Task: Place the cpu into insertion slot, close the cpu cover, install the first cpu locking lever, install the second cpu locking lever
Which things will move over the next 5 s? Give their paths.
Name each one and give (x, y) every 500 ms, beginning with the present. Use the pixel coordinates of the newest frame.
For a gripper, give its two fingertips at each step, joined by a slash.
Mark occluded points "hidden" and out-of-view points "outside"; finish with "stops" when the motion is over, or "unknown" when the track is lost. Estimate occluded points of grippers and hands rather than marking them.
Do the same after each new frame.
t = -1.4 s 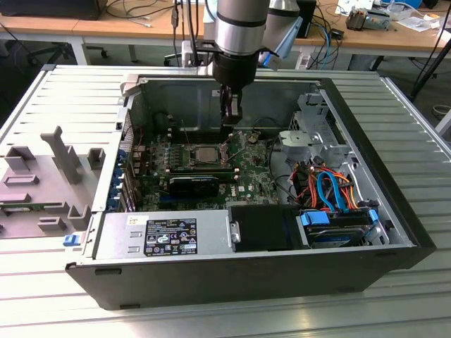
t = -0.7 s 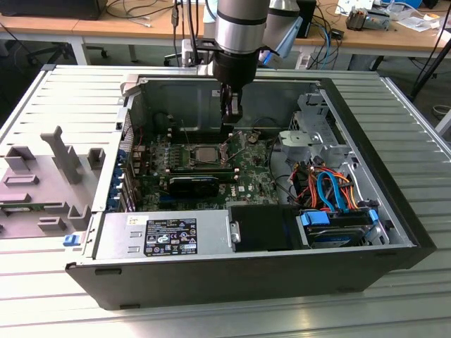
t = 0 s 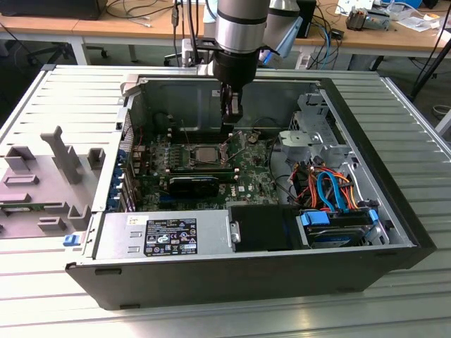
gripper: (226, 131)/(226, 131) (226, 131)/(226, 131) (227, 131)/(227, 131) (228, 131)/(228, 131) (230, 131)/(231, 131) (232, 131)/(232, 131) (234, 131)/(234, 131) (235, 131)/(235, 131) (236, 131)/(236, 131) stops

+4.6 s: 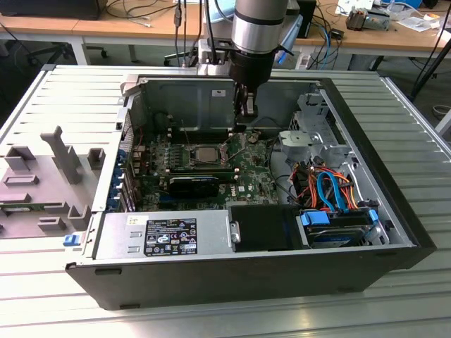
gripper: (238, 131)/(239, 131) (240, 131)/(240, 131) (241, 131)/(241, 131) (242, 131)/(242, 131) (243, 131)/(243, 131) (245, 131)/(245, 131) (246, 131)/(246, 131) (248, 132)/(248, 132) stops

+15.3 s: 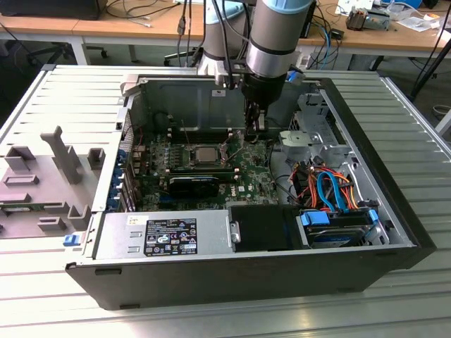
metal CPU socket cover: (233, 145) (230, 144) (226, 144) (223, 144) (219, 147) (215, 150) (210, 152) stops
gripper: (247, 139)/(247, 139) (242, 139)/(242, 139) (236, 139)/(236, 139) (231, 139)/(231, 140) (228, 140)/(228, 140) (225, 141)/(225, 141) (221, 142)/(221, 142) (219, 142)/(219, 142) stops

